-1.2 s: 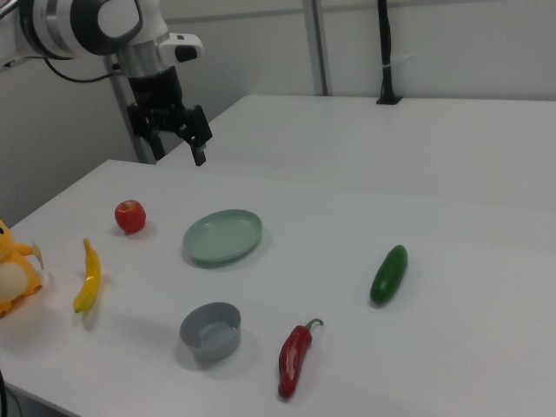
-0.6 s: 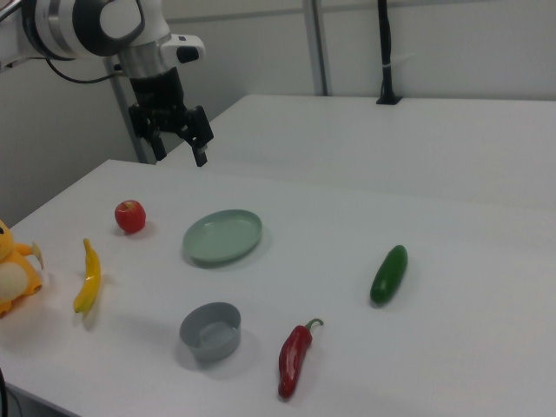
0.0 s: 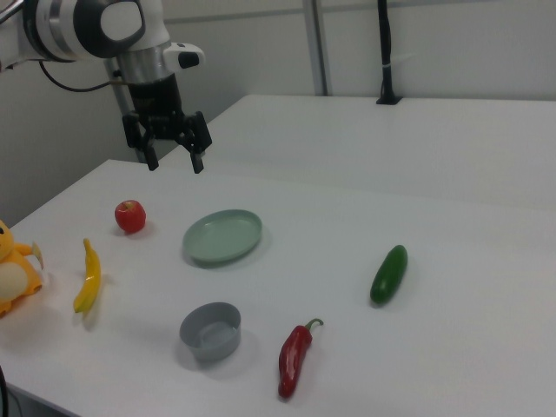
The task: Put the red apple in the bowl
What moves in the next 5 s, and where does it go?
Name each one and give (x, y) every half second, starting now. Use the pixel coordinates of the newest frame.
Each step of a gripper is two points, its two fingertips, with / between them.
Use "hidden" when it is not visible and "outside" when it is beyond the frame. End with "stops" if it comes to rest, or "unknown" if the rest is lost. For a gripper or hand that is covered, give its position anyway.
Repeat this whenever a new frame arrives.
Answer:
red apple: (130, 216) (130, 216) (130, 216) (130, 216) (130, 216) (130, 216) (130, 216) (130, 207) (130, 193) (138, 192) (156, 205)
black robot gripper: (154, 169)/(199, 171) (131, 153)/(173, 157) (108, 137)/(147, 142) (106, 152)/(141, 157) (107, 172)/(139, 178) (110, 190)/(140, 193) (112, 206)/(140, 207) (114, 203)/(140, 203) (115, 188)/(140, 190) (124, 186)/(150, 189) (141, 198)/(171, 201)

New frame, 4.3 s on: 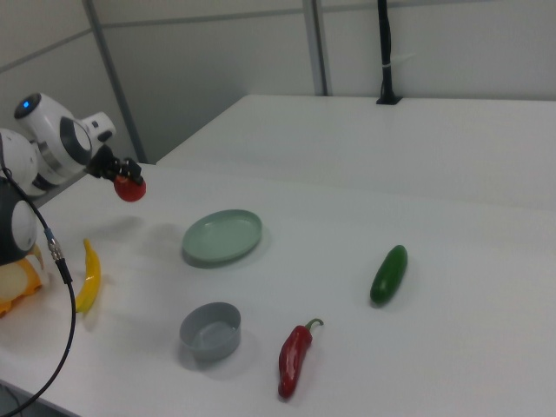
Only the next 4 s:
red apple: (129, 186) (148, 199) (166, 212) (184, 226) (195, 262) (207, 298) (212, 319) (209, 324) (207, 330)
black robot gripper: (116, 181)/(140, 183) (132, 192)/(161, 195) (149, 204)/(181, 207) (166, 216)/(202, 220) (178, 252)/(213, 256) (190, 289)/(225, 293) (190, 286)/(226, 290) (175, 235)/(214, 240) (161, 185)/(203, 189)

